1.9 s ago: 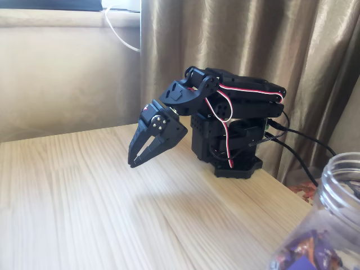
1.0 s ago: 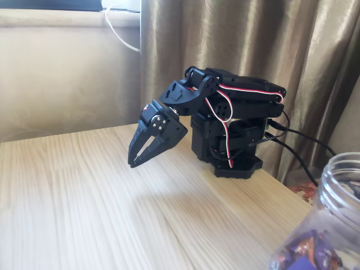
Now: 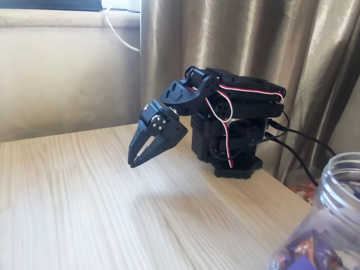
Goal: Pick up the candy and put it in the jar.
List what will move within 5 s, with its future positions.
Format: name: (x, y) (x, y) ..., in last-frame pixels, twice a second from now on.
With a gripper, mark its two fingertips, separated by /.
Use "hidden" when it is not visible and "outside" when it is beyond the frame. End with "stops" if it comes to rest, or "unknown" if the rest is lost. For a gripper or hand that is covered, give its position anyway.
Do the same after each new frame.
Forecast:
black robot gripper: (129, 164)/(132, 167) (129, 164)/(132, 167) (129, 164)/(132, 167) (129, 164)/(132, 167) (130, 165)/(133, 168) (132, 164)/(136, 168) (136, 161)/(145, 164) (144, 194)/(171, 198) (148, 212)/(185, 218) (150, 222)/(191, 228) (154, 231)/(192, 237)

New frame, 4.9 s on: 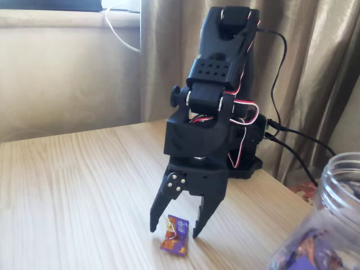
black robot gripper: (152, 231)/(194, 237) (160, 233)/(183, 237) (155, 233)/(163, 235) (115, 239)/(124, 239) (124, 269)/(134, 269) (114, 269)/(126, 269) (120, 269)/(132, 269) (121, 269)/(132, 269) (117, 269)/(125, 269) (117, 269)/(125, 267) (117, 269)/(127, 261)

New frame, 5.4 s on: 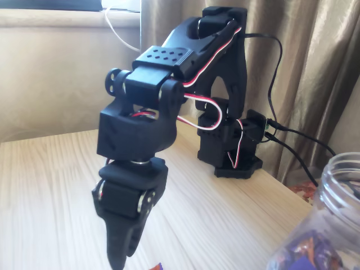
purple and orange wrapped candy: (151, 269) (151, 269) hidden hidden (135, 253) (129, 173) (150, 97) (274, 37) (359, 1) hidden hidden
black robot gripper: (117, 269)/(129, 256) (142, 269)/(149, 269) (146, 269)/(151, 269) (150, 269)/(151, 269) (138, 255)/(141, 254) (130, 182)/(137, 174) (151, 109)/(158, 99) (260, 55)/(255, 49) outside outside outside

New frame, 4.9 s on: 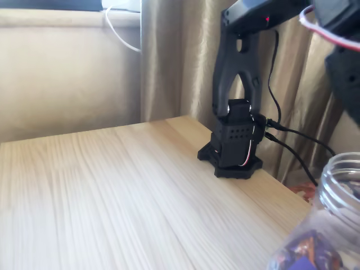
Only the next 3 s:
purple and orange wrapped candy: hidden (350, 166) (348, 145) (358, 142) (346, 182) (323, 250) (323, 250)
black robot gripper: outside (359, 181)/(349, 170) (359, 159)/(347, 149) outside outside (359, 157)/(359, 159) (147, 120)/(150, 124)

